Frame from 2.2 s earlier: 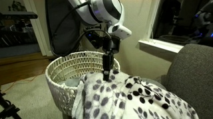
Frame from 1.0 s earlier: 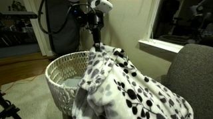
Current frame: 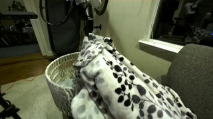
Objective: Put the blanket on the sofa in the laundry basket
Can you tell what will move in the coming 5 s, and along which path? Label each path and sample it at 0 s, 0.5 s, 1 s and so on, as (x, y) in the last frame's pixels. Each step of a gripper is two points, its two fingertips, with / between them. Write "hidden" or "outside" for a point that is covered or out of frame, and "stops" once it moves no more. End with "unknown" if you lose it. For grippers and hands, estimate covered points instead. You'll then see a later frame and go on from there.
white leaf-patterned blanket: (122, 87) (120, 85) (119, 83) (117, 80) (116, 79) (115, 79) (114, 78) (112, 76) (110, 76) (113, 80) (118, 86)
black robot gripper: (91, 40)/(90, 39) (86, 38)/(85, 37) (83, 36)/(82, 35) (81, 34)/(80, 33) (79, 33)/(78, 32) (79, 31)/(78, 30) (78, 29)/(77, 28) (75, 27)/(74, 27) (73, 27)/(72, 26) (74, 27)/(70, 26) (80, 28)/(71, 28)

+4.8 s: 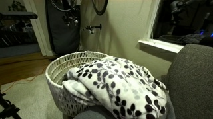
black robot gripper: (77, 26)/(68, 25) (85, 30)/(77, 31) (92, 35)/(85, 37) (94, 42)/(87, 44) (96, 50)/(90, 52) (97, 63)/(94, 62) (101, 67)/(99, 65) (108, 66)/(102, 65) (116, 69)/(104, 69) (111, 71)/(102, 70) (100, 69)/(100, 66)

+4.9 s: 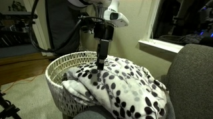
white leaf-patterned blanket: (118, 86) (118, 86) (118, 86) (118, 86) (118, 86) (118, 86) (118, 86) (118, 86) (117, 84) (111, 79) (106, 75)
black robot gripper: (101, 70)/(99, 66) (98, 67)/(103, 63) (96, 65)/(106, 61) (99, 69)/(111, 64) (100, 73)/(113, 68) (100, 75)/(111, 69) (101, 76)/(109, 71) (102, 74)/(104, 72) (99, 69)/(101, 67) (92, 61)/(93, 60) (85, 55)/(86, 54)

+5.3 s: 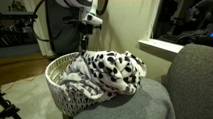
white leaf-patterned blanket: (103, 74) (101, 73) (97, 72) (94, 71) (92, 70) (91, 70) (90, 69) (90, 69) (90, 69) (91, 73) (92, 73)
black robot gripper: (82, 56)/(83, 55) (80, 56)/(81, 55) (76, 55)/(77, 54) (72, 54)/(73, 53) (70, 54)/(71, 53) (69, 53)/(70, 53) (68, 53)/(69, 52) (68, 53)/(69, 52) (68, 53)/(69, 53) (67, 54)/(74, 54) (71, 58)/(77, 58)

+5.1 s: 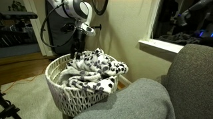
white leaf-patterned blanket: (92, 73) (92, 73) (92, 73) (92, 73) (92, 74) (91, 74) (91, 73) (91, 72) (90, 71) (88, 70) (88, 71)
black robot gripper: (72, 59)/(78, 59) (75, 64)/(77, 63) (78, 69)/(77, 66) (81, 76)/(81, 72) (81, 78)/(82, 76) (81, 73)/(81, 71) (80, 68)/(81, 67) (77, 63)/(78, 62) (75, 56)/(76, 55) (74, 53)/(75, 52) (74, 53)/(75, 52)

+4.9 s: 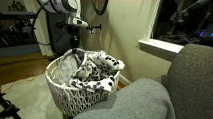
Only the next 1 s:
white leaf-patterned blanket: (88, 70) (91, 73) (91, 73)
black robot gripper: (74, 53)/(75, 52) (76, 54)/(74, 53) (79, 56)/(76, 54)

